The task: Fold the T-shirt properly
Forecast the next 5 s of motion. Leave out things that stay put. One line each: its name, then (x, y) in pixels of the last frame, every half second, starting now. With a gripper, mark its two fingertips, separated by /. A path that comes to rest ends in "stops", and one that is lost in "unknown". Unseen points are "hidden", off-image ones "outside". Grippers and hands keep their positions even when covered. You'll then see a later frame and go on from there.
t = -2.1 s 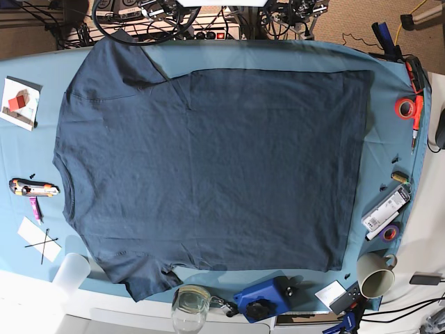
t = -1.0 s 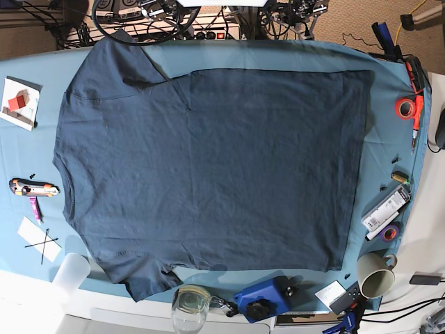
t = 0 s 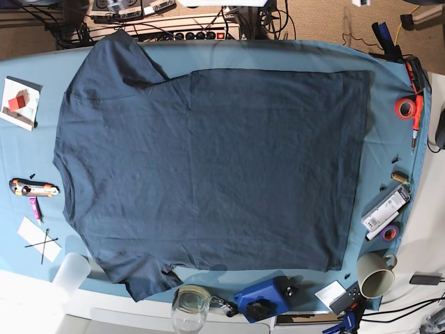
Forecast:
robot's left gripper: outside (346, 13)/(345, 13) (344, 34)/(343, 34) (344, 35)/(343, 35) (344, 38)/(343, 38) (344, 38)/(343, 38) (344, 56)/(343, 56) (362, 84)/(351, 86) (375, 92)/(361, 94) (366, 100)/(354, 103) (346, 88)/(336, 90)
robot's right gripper: outside outside (53, 45)/(53, 45) (70, 48)/(49, 52) (80, 59)/(65, 57) (108, 69)/(95, 67) (121, 57)/(110, 55) stops

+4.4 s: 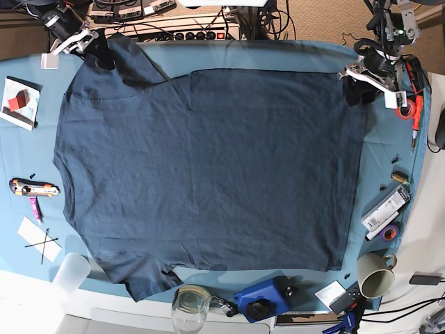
dark blue T-shirt: (203, 167) (202, 167) (202, 166) (206, 158) (216, 138) (216, 144) (214, 157) (212, 167) stops
robot's left gripper: (365, 100)/(353, 102) (355, 92)/(344, 94) (340, 86)/(339, 86) (351, 76)/(350, 77) (374, 57)/(374, 58) (380, 80)/(380, 80) (383, 110)/(382, 110) (376, 140)/(376, 141) (375, 133)/(368, 132) (384, 114)/(369, 115) (377, 111)/(363, 111)
robot's right gripper: (122, 55)/(111, 53) (123, 55)/(111, 53) (121, 49)/(120, 49) (110, 43)/(109, 43) (97, 34)/(96, 34) (94, 51)/(93, 51) (103, 81)/(102, 81) (100, 113)/(99, 113) (103, 117)/(102, 117) (104, 113)/(103, 113) (104, 113)/(103, 113)

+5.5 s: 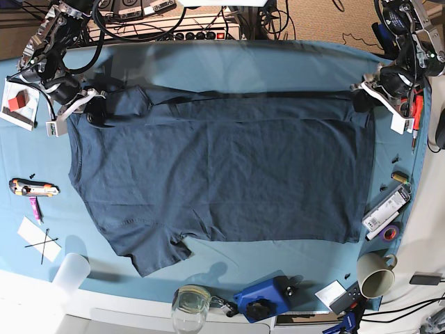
dark blue T-shirt: (212, 169) (211, 170) (208, 176) (207, 181) (207, 183) stops
robot's left gripper: (362, 112)/(358, 112) (363, 120)/(362, 120) (371, 145)/(370, 145) (354, 168)/(353, 168) (359, 180)/(357, 181) (362, 186)/(361, 186) (373, 186)/(357, 188) (380, 189)/(364, 192) (391, 163)/(376, 164) (393, 133)/(377, 132) (393, 136)/(378, 135)
robot's right gripper: (104, 113)/(103, 113) (96, 116)/(95, 116) (89, 135)/(88, 135) (94, 151)/(93, 151) (99, 164)/(98, 164) (100, 177)/(99, 177) (102, 179)/(93, 179) (86, 195)/(77, 195) (60, 161)/(53, 158) (68, 123)/(58, 119) (76, 121)/(69, 115)

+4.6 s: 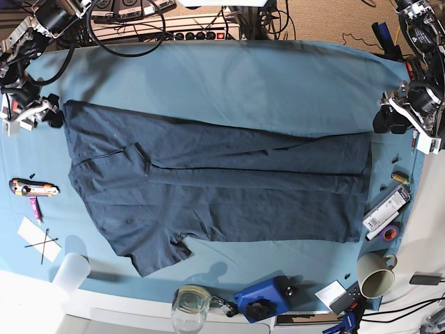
dark blue T-shirt: (207, 184) (207, 184) (207, 184) (207, 184) (206, 184) (207, 175) (210, 163) (212, 151) (212, 143) (212, 135) (212, 131)
robot's left gripper: (393, 135)/(378, 133) (393, 136)/(378, 135) (396, 150)/(381, 151) (375, 152)/(363, 156) (359, 153)/(347, 157) (350, 154)/(348, 155) (354, 143)/(353, 143) (369, 119)/(368, 119) (372, 93)/(371, 93) (381, 93)/(366, 92) (403, 112)/(386, 110)
robot's right gripper: (66, 121)/(55, 116) (79, 121)/(72, 115) (97, 127)/(89, 122) (97, 127)/(89, 122) (97, 126)/(89, 122) (95, 122)/(94, 122) (92, 115)/(92, 115) (74, 107)/(73, 106) (73, 94)/(72, 94) (70, 104)/(65, 102) (40, 118)/(35, 117)

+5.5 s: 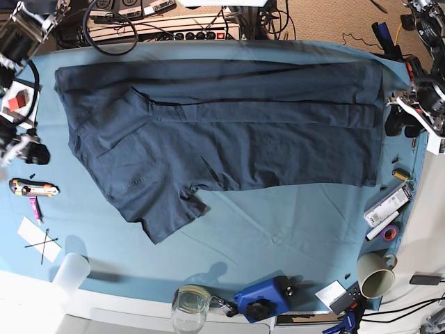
robot's left gripper: (407, 138)/(390, 136) (409, 144)/(392, 143) (409, 145)/(392, 144) (410, 145)/(393, 145) (410, 146)/(393, 145) (409, 146)/(392, 145) (409, 145)/(392, 144) (409, 145)/(392, 145) (412, 146)/(395, 146) (393, 164)/(375, 161) (377, 178)/(361, 177)
robot's right gripper: (51, 153)/(42, 153) (70, 198)/(59, 199) (114, 188)/(104, 188) (118, 174)/(117, 174) (108, 153)/(107, 154) (103, 134)/(102, 135) (77, 171)/(68, 174) (101, 195)/(90, 196) (126, 194)/(114, 193) (127, 191)/(116, 191) (127, 190)/(116, 189)

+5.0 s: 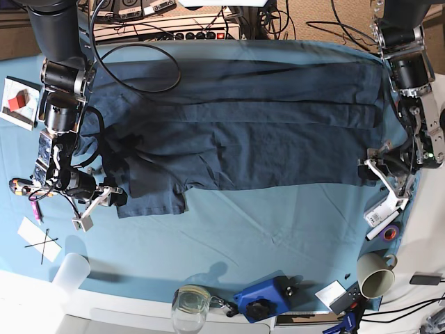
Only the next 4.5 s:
dark blue T-shirt: (213, 128) (213, 128) (212, 129) (213, 121) (213, 113) (214, 105) stops
robot's left gripper: (377, 178)/(361, 177) (362, 173)/(360, 173) (363, 172)/(363, 172) (365, 176)/(364, 176) (385, 157)/(385, 157) (390, 134)/(389, 134) (388, 120)/(387, 120) (394, 152)/(381, 149) (376, 142)/(362, 138) (377, 148)/(363, 144)
robot's right gripper: (127, 190)/(116, 189) (127, 186)/(126, 186) (121, 205)/(120, 205) (115, 200)/(114, 200) (102, 175)/(102, 175) (100, 143)/(100, 143) (95, 114)/(94, 115) stops

